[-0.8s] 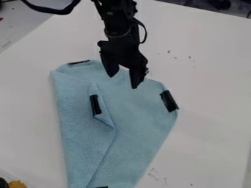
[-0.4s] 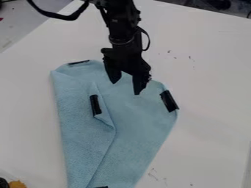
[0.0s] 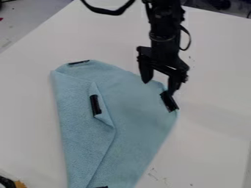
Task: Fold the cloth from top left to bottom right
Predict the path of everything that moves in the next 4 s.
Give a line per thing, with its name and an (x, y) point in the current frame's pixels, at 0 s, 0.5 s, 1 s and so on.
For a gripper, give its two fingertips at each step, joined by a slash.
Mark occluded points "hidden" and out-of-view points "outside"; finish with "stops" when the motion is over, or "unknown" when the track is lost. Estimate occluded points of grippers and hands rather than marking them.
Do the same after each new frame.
light blue cloth with black tape: (109, 120) (110, 120) (110, 120) (113, 119) (109, 118) (105, 125) (102, 128) stops
black robot gripper: (146, 83)/(170, 95) (153, 91)/(176, 101) (161, 99)/(182, 108) (168, 100)/(173, 100) (155, 85)/(158, 86) (118, 108)/(121, 108) (90, 118)/(97, 120) (72, 111)/(91, 116) (55, 104)/(86, 112)

